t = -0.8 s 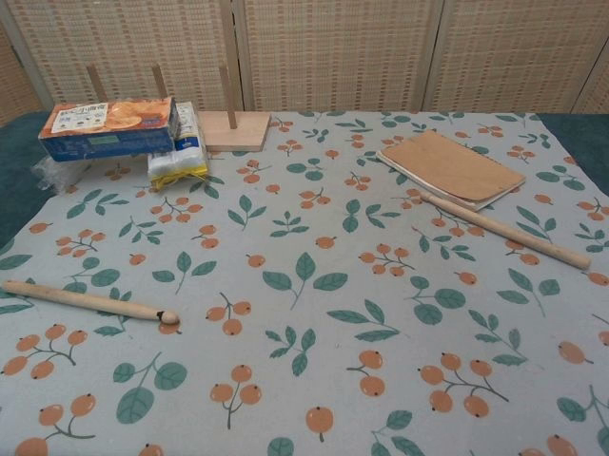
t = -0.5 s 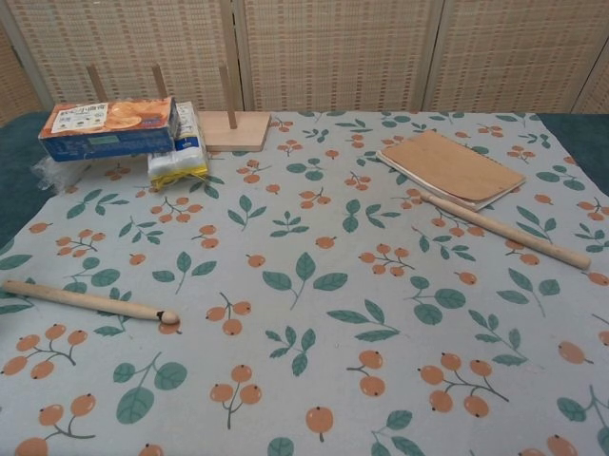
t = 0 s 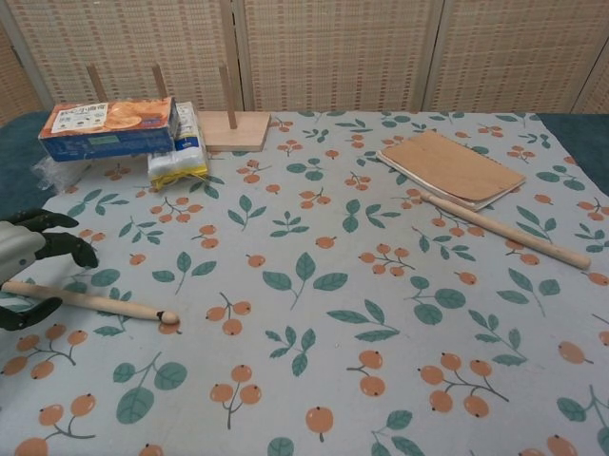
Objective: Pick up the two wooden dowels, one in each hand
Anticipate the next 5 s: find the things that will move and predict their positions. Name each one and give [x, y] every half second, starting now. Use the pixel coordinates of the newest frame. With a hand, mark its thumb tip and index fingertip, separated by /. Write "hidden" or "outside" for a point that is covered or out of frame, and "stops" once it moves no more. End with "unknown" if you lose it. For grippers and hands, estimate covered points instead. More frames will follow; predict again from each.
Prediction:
wooden drumstick with black band: [89, 301] [89, 301] [91, 303] [94, 284] [75, 238] [62, 223] [60, 224] [59, 224] [58, 222] [74, 178] [127, 152]
plain wooden drumstick: [505, 231] [505, 231] [505, 231] [505, 231] [505, 231] [505, 231] [504, 232] [506, 237] [509, 240] [464, 194] [395, 156]
left robot hand: [60, 301]/[94, 265] [59, 308]/[79, 287] [59, 307]/[69, 295] [65, 292]/[73, 279] [45, 256]/[47, 243] [30, 243]/[30, 229] [28, 243]/[28, 229] [27, 243]/[27, 229] [24, 241]/[24, 227] [45, 203]/[44, 190] [92, 182]/[90, 169]
right robot hand: outside outside outside outside [590, 236]/[550, 162] [548, 255]/[515, 203] [544, 262]/[525, 234] [552, 266]/[540, 244] [558, 267]/[550, 248] [519, 230]/[511, 209] [464, 206]/[453, 180]

